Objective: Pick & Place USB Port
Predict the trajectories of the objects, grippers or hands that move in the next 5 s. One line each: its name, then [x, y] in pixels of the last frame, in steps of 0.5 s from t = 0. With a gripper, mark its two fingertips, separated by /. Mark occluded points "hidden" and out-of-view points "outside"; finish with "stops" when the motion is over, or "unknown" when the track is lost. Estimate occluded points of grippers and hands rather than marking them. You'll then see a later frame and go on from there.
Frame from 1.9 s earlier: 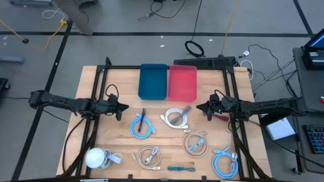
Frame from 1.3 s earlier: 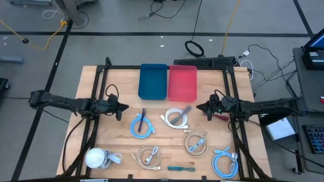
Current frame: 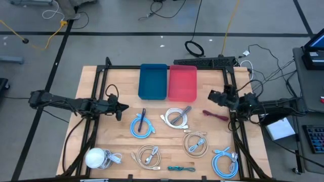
small gray bundled cable: [181, 115] [181, 115] [181, 115] [181, 115] [181, 115] [181, 115] [181, 115] [181, 115] hidden [170, 107] [176, 86]
robot's left gripper: [129, 106]/[129, 107] [131, 100]/[131, 101] [103, 70]/[102, 70] [130, 76]/[130, 77] [128, 85]/[129, 86] [125, 97]/[125, 98] [129, 98]/[129, 99] [129, 98]/[130, 99] stops
robot's right gripper: [210, 94]/[210, 94] [225, 76]/[225, 76] [226, 68]/[226, 68] [207, 70]/[207, 69] [179, 102]/[179, 102] [181, 123]/[181, 122] [179, 118]/[178, 114] [182, 120]/[180, 113] [179, 121]/[178, 116] [168, 103]/[168, 103] [176, 81]/[176, 81]

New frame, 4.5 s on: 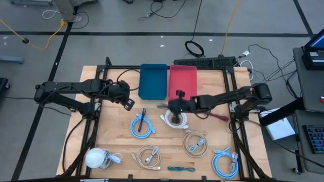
small gray bundled cable: [170, 107] [176, 86] stops
white coiled cable: [175, 118] [175, 118] [175, 118] [175, 118] [175, 118] [175, 118] [175, 118] [174, 116] [170, 107] [166, 97] [167, 90]
robot's left gripper: [129, 98]/[130, 99] [131, 98]/[132, 99] [132, 101]/[132, 101] [132, 101]/[132, 101] [134, 104]/[134, 105] [134, 101]/[135, 102] [143, 108]/[143, 108] [152, 114]/[152, 116] [155, 108]/[155, 111] [154, 105]/[154, 108] [135, 71]/[136, 74]
robot's right gripper: [168, 103]/[168, 103] [176, 81]/[176, 81] [176, 80]/[178, 79] [160, 73]/[162, 72] [173, 109]/[173, 106] [180, 123]/[179, 120] [178, 130]/[176, 123] [174, 133]/[173, 126] [174, 127]/[174, 122] [173, 124]/[173, 123] [176, 88]/[175, 87]

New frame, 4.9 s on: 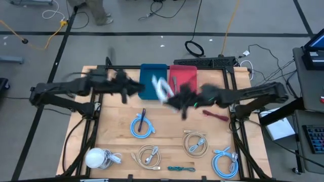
white coiled cable: [163, 89] [185, 93] [187, 100] [175, 93] [165, 89] [159, 89] [152, 81] [152, 81] [154, 83] [154, 82] [158, 82]
robot's left gripper: [144, 82]/[144, 86] [155, 73]/[153, 77] [165, 84]/[158, 89] [173, 87]/[168, 92] [165, 79]/[165, 79] [159, 87]/[159, 87] [153, 82]/[153, 82] [154, 81]/[154, 81] [155, 82]/[155, 82] [157, 78]/[159, 78] [158, 79]/[159, 79]
robot's right gripper: [164, 100]/[164, 99] [204, 101]/[202, 100] [202, 108]/[201, 107] [184, 98]/[182, 98] [180, 93]/[174, 89] [177, 101]/[173, 95] [171, 102]/[169, 96] [170, 101]/[169, 96] stops

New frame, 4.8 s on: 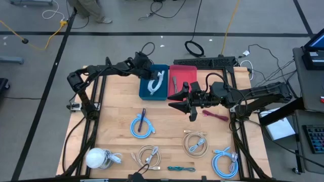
white coiled cable: [156, 82] [160, 81] [157, 79] [155, 78] [161, 79] [160, 81] [157, 83] [157, 85] [159, 86] stops
teal plastic bin: [153, 82] [153, 82] [153, 82] [153, 82] [156, 82] [156, 83] [156, 83] [157, 83] [158, 84] stops
robot's left gripper: [158, 78]/[158, 78] [162, 76]/[162, 76] [157, 78]/[159, 78] [152, 82]/[154, 83] [161, 83]/[161, 83] [156, 87]/[158, 87] [148, 88]/[151, 89] [149, 83]/[150, 84] [150, 83]/[150, 84] [150, 86]/[151, 87] [152, 76]/[155, 80]

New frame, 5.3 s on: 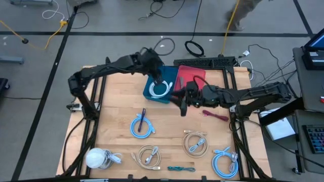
small gray bundled cable: [181, 87] [181, 87] [181, 87] [180, 87] [176, 86] stops
white coiled cable: [160, 88] [160, 88] [160, 88] [159, 88] [155, 88] stops
teal plastic bin: [160, 84] [160, 84] [160, 84] [159, 84] [155, 83] stops
red plastic bin: [189, 85] [189, 85] [189, 85] [187, 85] [184, 84] stops
robot's left gripper: [160, 70]/[161, 73] [149, 76]/[149, 76] [147, 79]/[147, 79] [142, 80]/[142, 81] [138, 81]/[138, 81] [146, 108]/[146, 108] [155, 112]/[155, 112] [157, 104]/[157, 104] [158, 103]/[158, 103] [155, 105]/[155, 105] [145, 121]/[145, 121]
robot's right gripper: [168, 96]/[170, 92] [208, 88]/[208, 88] [213, 96]/[213, 96] [201, 92]/[201, 92] [196, 89]/[196, 89] [183, 99]/[183, 99] [183, 106]/[183, 106] [183, 105]/[183, 105] [183, 105]/[183, 105] [179, 111]/[179, 111] [200, 131]/[200, 131]

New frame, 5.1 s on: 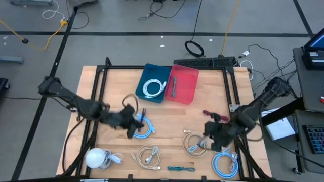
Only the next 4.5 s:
small light blue bundled cable: [197, 145] [197, 145] [197, 145] [196, 140] [192, 120] [188, 99] [185, 83] hidden hidden [181, 89]
beige coiled cable: [195, 144] [195, 144] [195, 144] [194, 143] [187, 141] [180, 139] [175, 138] stops
robot's left gripper: [145, 126]/[145, 126] [149, 143]/[149, 143] [150, 146]/[150, 146] [150, 146]/[150, 146] [150, 147]/[150, 147] [149, 146]/[150, 146] [147, 143]/[147, 143] [140, 126]/[140, 126] [138, 123]/[139, 123] [138, 122]/[138, 122]
robot's right gripper: [204, 135]/[204, 135] [205, 145]/[205, 145] [199, 156]/[198, 154] [196, 148]/[193, 140] [198, 145]/[196, 140] [180, 121]/[181, 120] [183, 82]/[184, 82] [183, 89]/[183, 89] [181, 87]/[183, 87] [157, 71]/[159, 71]

